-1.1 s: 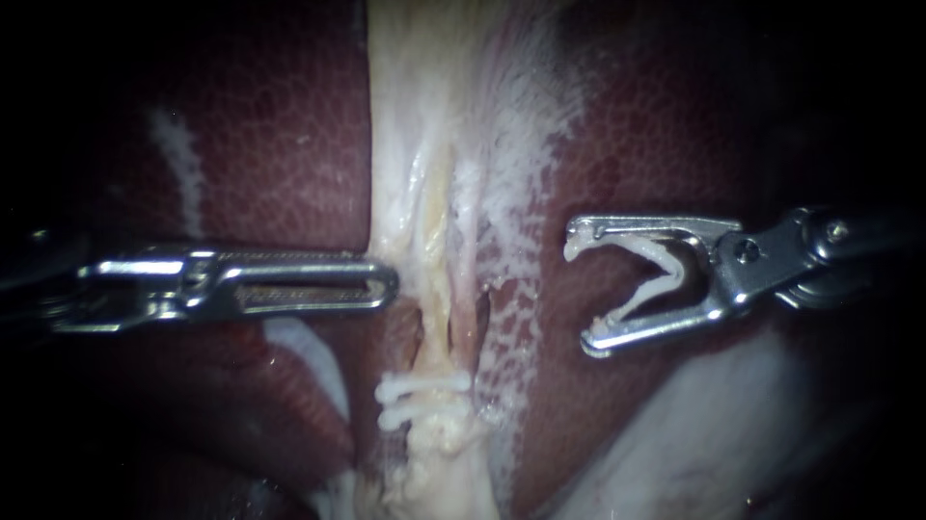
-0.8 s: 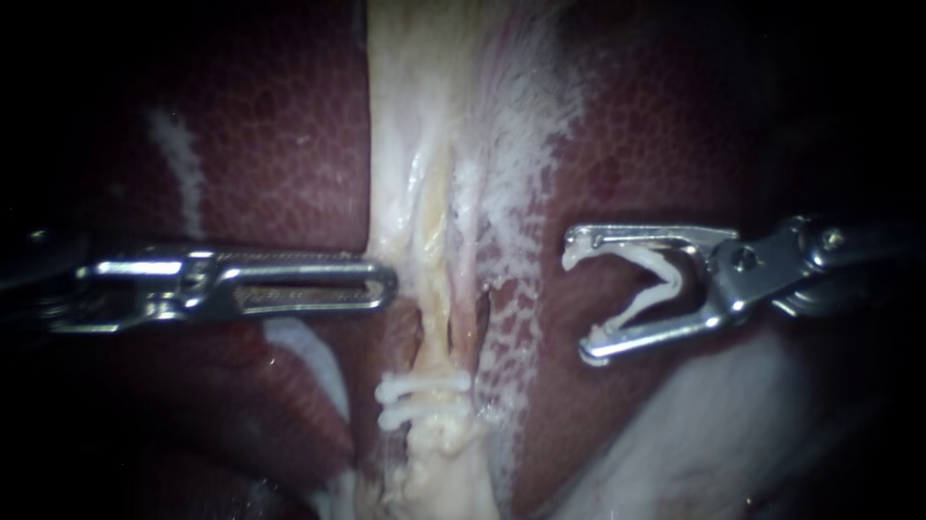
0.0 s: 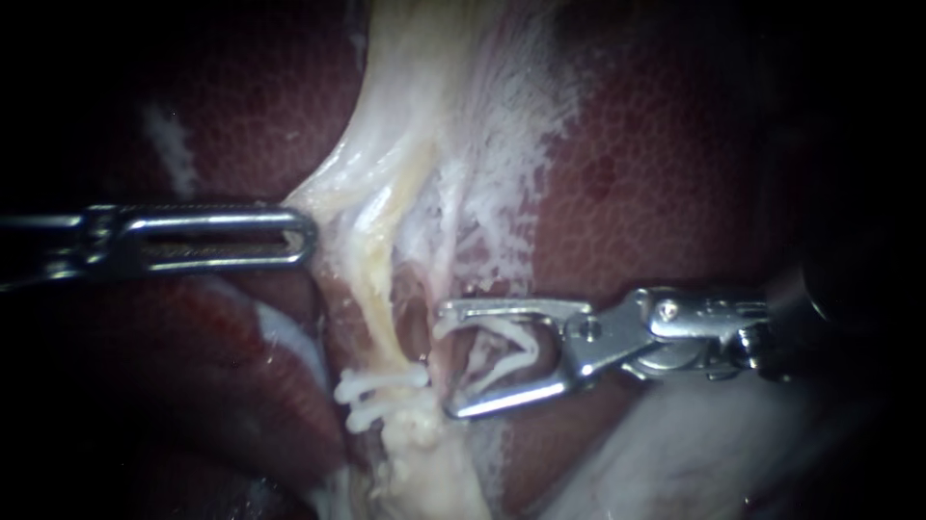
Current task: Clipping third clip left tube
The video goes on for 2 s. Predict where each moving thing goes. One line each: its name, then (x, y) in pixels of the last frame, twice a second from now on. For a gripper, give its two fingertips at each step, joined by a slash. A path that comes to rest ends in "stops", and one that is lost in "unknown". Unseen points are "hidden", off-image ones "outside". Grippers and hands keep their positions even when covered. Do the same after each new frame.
white surgical clip: (486, 354) (433, 342) (404, 374) (372, 378) (363, 342)
right gripper: (438, 311)/(450, 410) (394, 299)/(389, 397) (356, 329)/(357, 430) (322, 342)/(339, 439) (310, 306)/(326, 404)

